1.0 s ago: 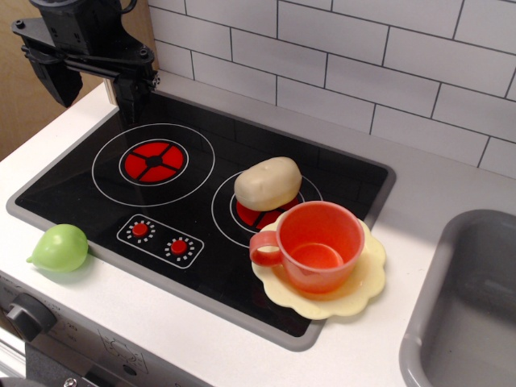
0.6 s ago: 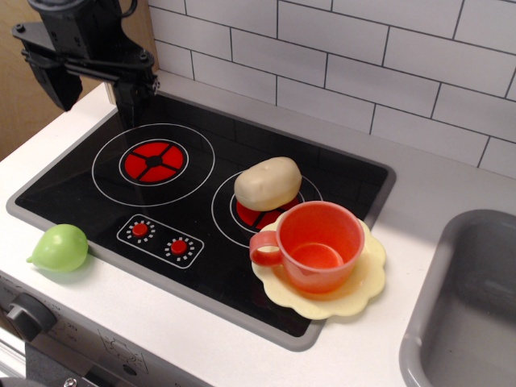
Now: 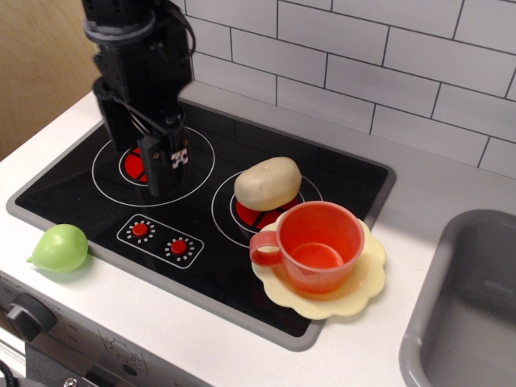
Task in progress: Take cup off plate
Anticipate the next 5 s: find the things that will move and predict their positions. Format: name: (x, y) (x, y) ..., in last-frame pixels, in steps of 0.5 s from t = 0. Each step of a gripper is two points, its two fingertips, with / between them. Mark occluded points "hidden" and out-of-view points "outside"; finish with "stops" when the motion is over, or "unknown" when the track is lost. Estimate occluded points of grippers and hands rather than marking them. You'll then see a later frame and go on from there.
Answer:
red cup: (316, 247) (316, 247) (316, 247) (316, 247) (316, 247) (314, 223) (294, 185) (216, 133) (160, 114) (159, 121) (162, 123)
black robot gripper: (121, 150)/(158, 195) (159, 187)/(178, 235) (210, 216)/(221, 269) (236, 236)/(242, 284) (251, 264)/(252, 285) (244, 249)/(248, 265) (220, 221)/(229, 234) (152, 179)/(165, 188) (111, 160)/(130, 166) (119, 162)/(141, 168) (123, 158)/(151, 165)

